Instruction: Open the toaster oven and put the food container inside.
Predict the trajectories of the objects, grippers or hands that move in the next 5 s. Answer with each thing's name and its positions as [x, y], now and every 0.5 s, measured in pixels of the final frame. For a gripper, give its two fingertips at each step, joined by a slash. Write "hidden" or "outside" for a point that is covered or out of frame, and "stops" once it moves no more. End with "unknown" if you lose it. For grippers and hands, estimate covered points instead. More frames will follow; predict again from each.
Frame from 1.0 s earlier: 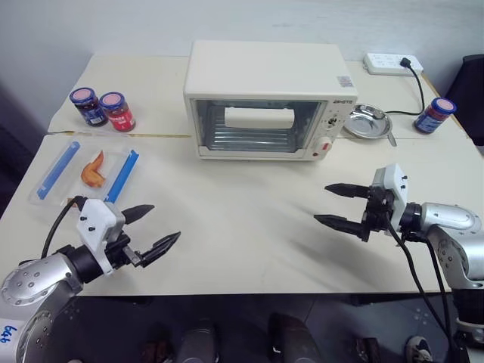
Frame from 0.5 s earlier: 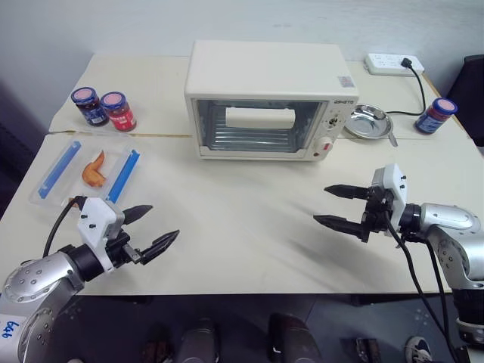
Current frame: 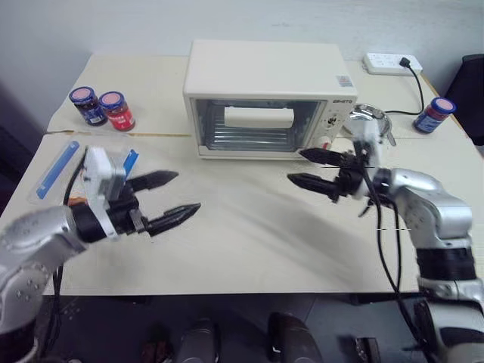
glass toaster oven door with white handle: [256, 127] [255, 129] [251, 142] [252, 158] [256, 172] [256, 187] stops
clear food container with blue clips and chicken: [86, 175] [81, 175] [76, 177] [77, 177] [85, 174] [89, 173] [93, 171] [94, 171] [90, 170] [92, 173] [110, 185]
left gripper: [178, 174]/[201, 204] [176, 137]/[196, 172] [180, 124]/[194, 146] [202, 129]/[205, 133] [216, 163]/[218, 166] [205, 180]/[211, 186] [144, 173]/[151, 184] [74, 184]/[77, 196] [71, 196]/[72, 203] [72, 199]/[73, 208] [61, 193]/[71, 205]
right gripper: [299, 152]/[287, 176] [283, 138]/[268, 162] [275, 148]/[262, 176] [277, 171]/[265, 200] [307, 179]/[294, 209] [329, 175]/[320, 211] [306, 161]/[304, 198] [288, 156]/[289, 192] [290, 159]/[288, 196] [300, 163]/[294, 198] [309, 169]/[303, 202]

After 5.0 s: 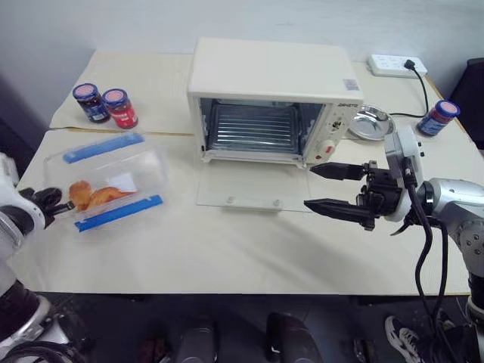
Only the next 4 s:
clear food container with blue clips and chicken: [110, 185] [225, 175] [258, 178] [255, 178] [257, 174] [259, 167] [256, 152] [253, 136] [251, 127]
left gripper: [61, 193]/[71, 205] [179, 156]/[176, 163] [219, 153]/[217, 160] [207, 123]/[211, 126] [208, 160]/[211, 164] [227, 193]/[229, 196] [205, 179]/[208, 192] [183, 164]/[187, 187] [166, 153]/[171, 188]
right gripper: [309, 169]/[303, 202] [325, 176]/[314, 207] [340, 185]/[323, 213] [335, 185]/[322, 211] [307, 194]/[302, 208] [281, 196]/[280, 199] [291, 208]/[289, 211] [301, 220]/[299, 223] [302, 226]/[300, 229]

